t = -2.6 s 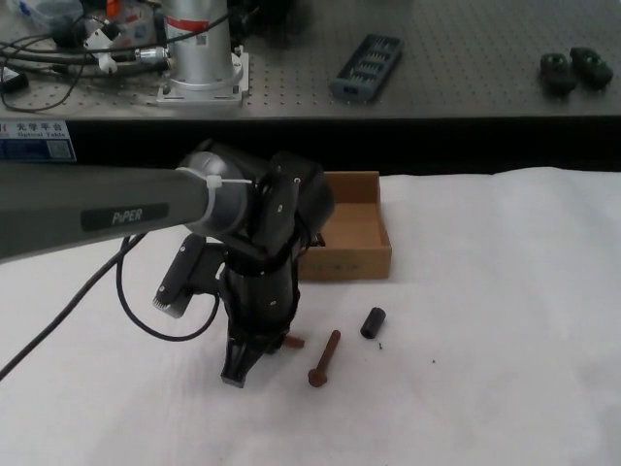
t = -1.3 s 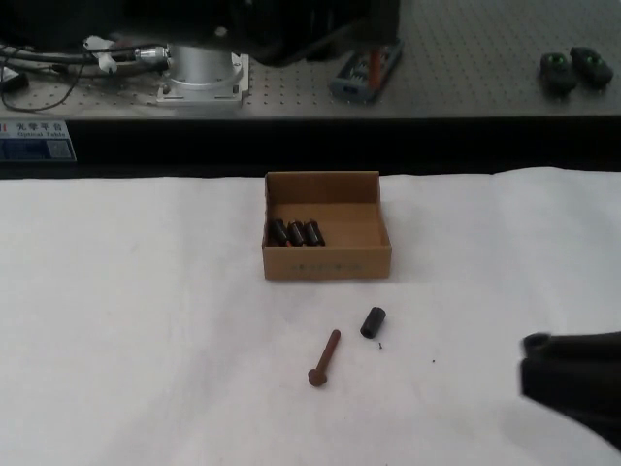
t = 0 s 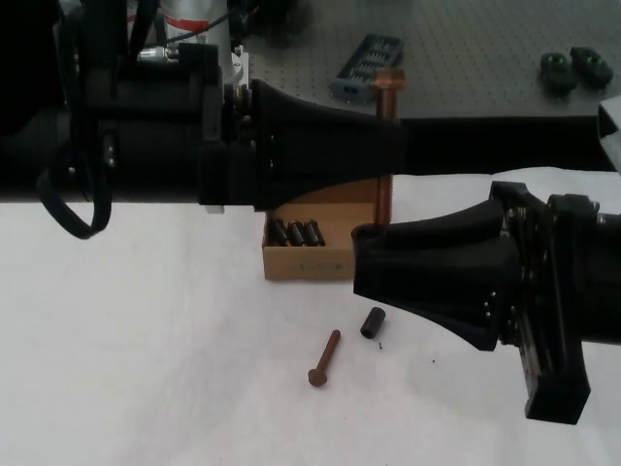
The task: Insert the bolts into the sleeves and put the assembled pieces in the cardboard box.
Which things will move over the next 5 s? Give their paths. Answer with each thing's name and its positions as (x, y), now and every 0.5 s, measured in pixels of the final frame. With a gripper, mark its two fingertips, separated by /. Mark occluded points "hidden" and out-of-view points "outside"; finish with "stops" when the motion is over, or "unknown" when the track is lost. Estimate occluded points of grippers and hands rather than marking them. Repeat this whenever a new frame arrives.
copper bolt: (385, 149) (387, 151) (392, 158) (392, 156) (381, 140) (370, 123) (367, 119) (368, 120) (367, 127) (368, 151) (371, 188)
black sleeve: (370, 252) (372, 246) (376, 241) (376, 246) (376, 241) (376, 237) (376, 231) (378, 222) (377, 227) (376, 223) (376, 209)
left gripper: (407, 148)/(401, 139) (408, 153)/(402, 144) (414, 162)/(407, 152) (413, 159)/(407, 149) (401, 143)/(396, 133) (390, 127)/(385, 118) (386, 123)/(382, 115) (389, 125)/(384, 116) (387, 131)/(382, 123) (388, 141)/(380, 129) (393, 152)/(378, 135)
right gripper: (354, 275)/(364, 247) (357, 268)/(366, 240) (361, 262)/(370, 235) (362, 266)/(371, 239) (361, 263)/(370, 236) (361, 259)/(370, 233) (362, 251)/(370, 227) (363, 242)/(372, 218) (362, 247)/(371, 223) (360, 241)/(370, 218) (358, 224)/(370, 202)

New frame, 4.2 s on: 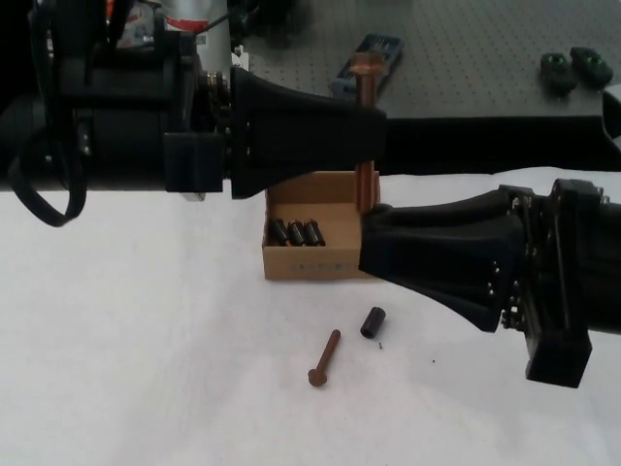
copper bolt: (366, 131) (369, 168) (372, 205) (377, 202) (388, 141) (347, 111) (321, 163) (336, 208) (333, 226) (331, 241) (332, 243)
black sleeve: (376, 231) (376, 216) (376, 202) (378, 182) (388, 122) (345, 95) (319, 153) (335, 199) (332, 219) (330, 236) (331, 238)
left gripper: (385, 135)/(380, 126) (390, 146)/(379, 132) (395, 157)/(378, 138) (377, 129)/(357, 113) (270, 125)/(260, 114) (190, 156)/(186, 146) (178, 208)/(175, 199) (177, 223)/(174, 214) (177, 227)/(174, 218) stops
right gripper: (361, 250)/(370, 226) (359, 233)/(370, 210) (357, 216)/(370, 195) (359, 195)/(372, 177) (372, 131)/(388, 118) (334, 101)/(352, 93) (311, 159)/(328, 154) (326, 201)/(344, 200) (324, 221)/(342, 220) (321, 235)/(343, 236) (353, 180)/(378, 183)

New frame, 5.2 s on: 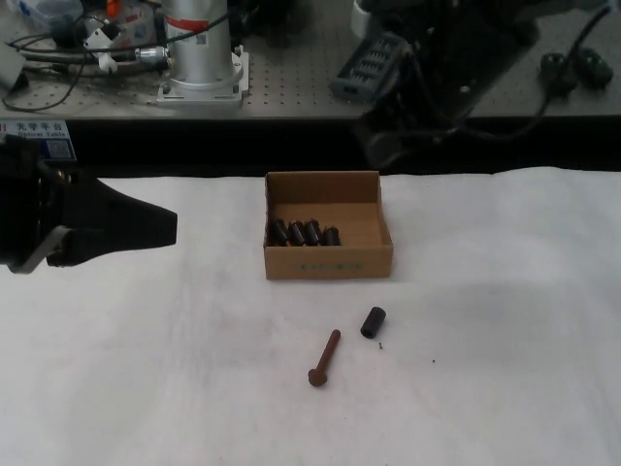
copper bolt: (325, 360) (325, 360) (325, 360) (325, 360) (324, 360) (322, 359) (319, 358) (322, 364) (358, 295) (475, 174) hidden
left gripper: (177, 231)/(174, 222) (174, 247)/(172, 237) (172, 263)/(171, 254) (171, 266)/(170, 256) (170, 271)/(169, 261) (169, 279)/(169, 269) (168, 286)/(168, 277) (168, 286)/(168, 277) (177, 276)/(177, 266) (233, 263)/(229, 249) (319, 258)/(298, 240)
right gripper: (370, 157)/(392, 159) (383, 235)/(406, 244) (350, 307)/(373, 325) (331, 342)/(354, 366) (330, 348)/(351, 372) (319, 354)/(337, 376) (309, 360)/(322, 380) (307, 359)/(312, 380) (343, 283)/(340, 303) (466, 157)/(456, 174) outside

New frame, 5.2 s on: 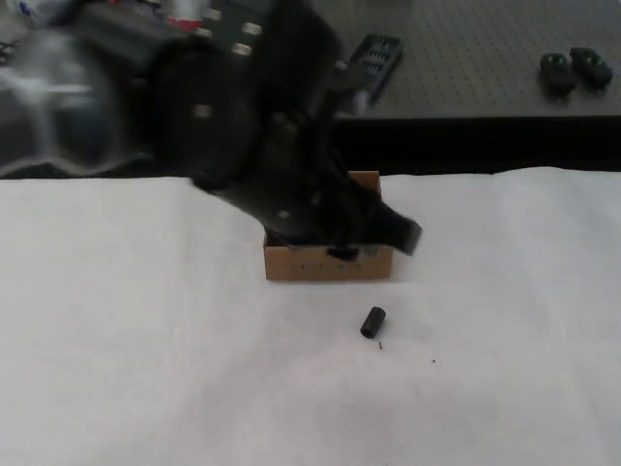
copper bolt: hidden hidden hidden hidden hidden hidden hidden hidden hidden (529, 139) (355, 180)
black sleeve: (373, 322) (373, 322) (373, 322) (373, 322) (372, 323) (375, 316) (385, 297) (391, 279) (379, 263) (357, 258) (322, 290)
left gripper: (346, 256)/(315, 239) (398, 292)/(353, 270) (393, 324)/(352, 301) (390, 338)/(350, 314) (386, 331)/(353, 311) (383, 323)/(366, 313) (394, 306)/(377, 297) (400, 291)/(383, 282) (389, 282)/(372, 271) (368, 283)/(350, 270) (333, 321)/(319, 297)
right gripper: outside outside outside outside outside outside outside outside outside (512, 129)/(524, 107) (334, 169)/(347, 143)

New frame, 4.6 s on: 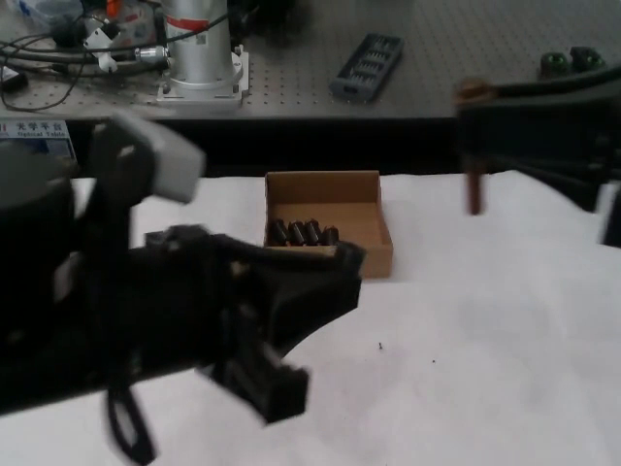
copper bolt: (475, 145) (325, 188) (292, 166) (293, 178) (283, 205) (281, 185) (276, 156) (256, 179) (277, 197) (308, 210) (382, 181)
black sleeve: (345, 266) (316, 296) (302, 301) (300, 298) (299, 295) (291, 270) (278, 235) (255, 184) (276, 183) (310, 196) (385, 165)
left gripper: (356, 293)/(338, 279) (328, 328)/(314, 302) (314, 335)/(302, 305) (312, 331)/(300, 301) (311, 327)/(298, 297) (306, 298)/(291, 270) (296, 266)/(276, 234) (278, 215)/(250, 183) (296, 212)/(270, 184) (324, 221)/(302, 199) (396, 185)/(377, 170)
right gripper: (459, 133)/(471, 110) (303, 178)/(317, 151) (267, 152)/(283, 127) (266, 162)/(283, 135) (254, 192)/(272, 161) (253, 169)/(270, 142) (256, 142)/(273, 115) (264, 235)/(293, 202) (347, 275)/(372, 249) (448, 294)/(464, 279) (506, 295)/(520, 282)

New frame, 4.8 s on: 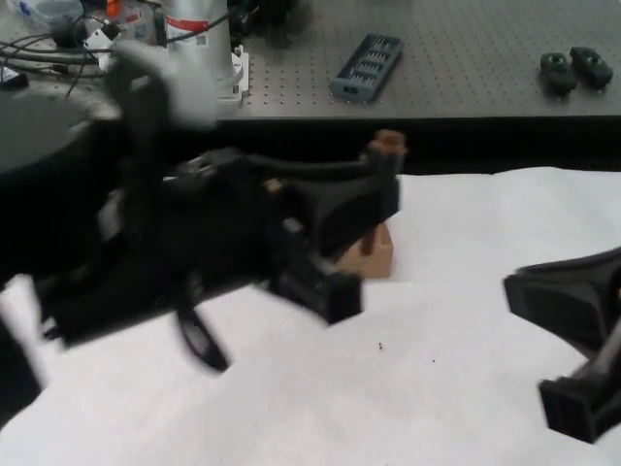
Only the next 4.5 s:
copper bolt: (378, 191) (387, 166) (395, 140) (364, 162) (344, 198) (350, 225) (354, 241) stops
black sleeve: (382, 174) (390, 151) (397, 128) (364, 153) (343, 191) (349, 219) (353, 237) stops
left gripper: (394, 197)/(375, 180) (400, 168)/(381, 156) (406, 138)/(388, 133) (372, 160)/(355, 159) (351, 198)/(334, 199) (357, 224)/(340, 226) (362, 240)/(344, 242) (370, 231)/(338, 237) (330, 89)/(292, 95) (297, 75)/(274, 68)

